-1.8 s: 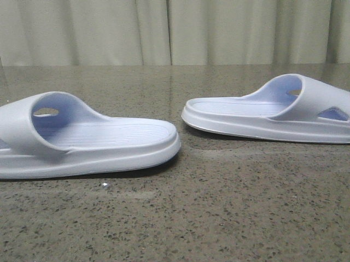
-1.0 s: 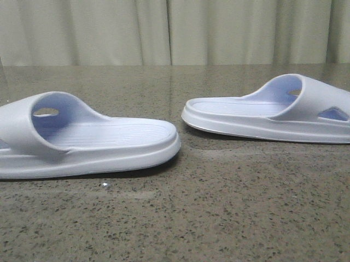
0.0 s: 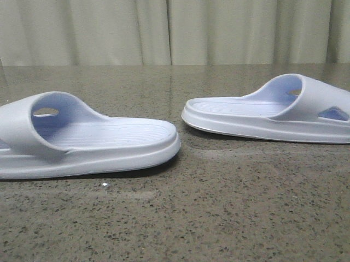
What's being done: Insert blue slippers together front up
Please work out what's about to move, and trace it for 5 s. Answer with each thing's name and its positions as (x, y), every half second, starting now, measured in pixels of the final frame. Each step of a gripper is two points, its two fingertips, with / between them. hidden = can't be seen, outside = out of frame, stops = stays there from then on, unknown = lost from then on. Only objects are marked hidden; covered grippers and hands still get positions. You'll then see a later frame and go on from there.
pale blue slipper: (79, 140) (79, 140) (79, 140) (79, 140) (79, 140) (79, 140) (79, 140) (79, 140) (79, 140) (82, 116) (85, 85)

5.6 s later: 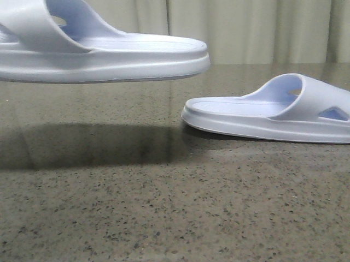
pale blue slipper: (89, 48) (89, 49) (89, 49) (89, 50) (89, 50) (89, 50) (89, 50) (89, 50) (93, 44) (105, 27) (109, 18)
pale blue slipper: (276, 113) (276, 113) (276, 113) (276, 113) (276, 113) (278, 109) (281, 91) (248, 34) (201, 1) hidden hidden

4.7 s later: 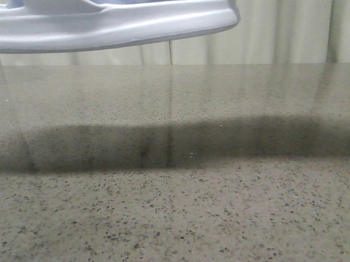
pale blue slipper: (109, 20) (108, 18) (107, 15) (100, 34) (94, 52) (96, 42) (99, 31) (102, 28) (103, 36) (110, 69) (123, 108)
pale blue slipper: hidden hidden hidden hidden (175, 10) (186, 10) (189, 6) (187, 4) (191, 6) (201, 36) (210, 73)

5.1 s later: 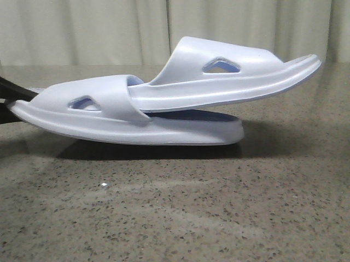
pale blue slipper: (126, 116) (126, 125) (124, 129) stops
pale blue slipper: (212, 81) (215, 91) (215, 96) stops
left gripper: (39, 97)/(32, 117) (51, 80)/(31, 134) (50, 47)/(19, 105) outside outside outside outside outside outside outside outside

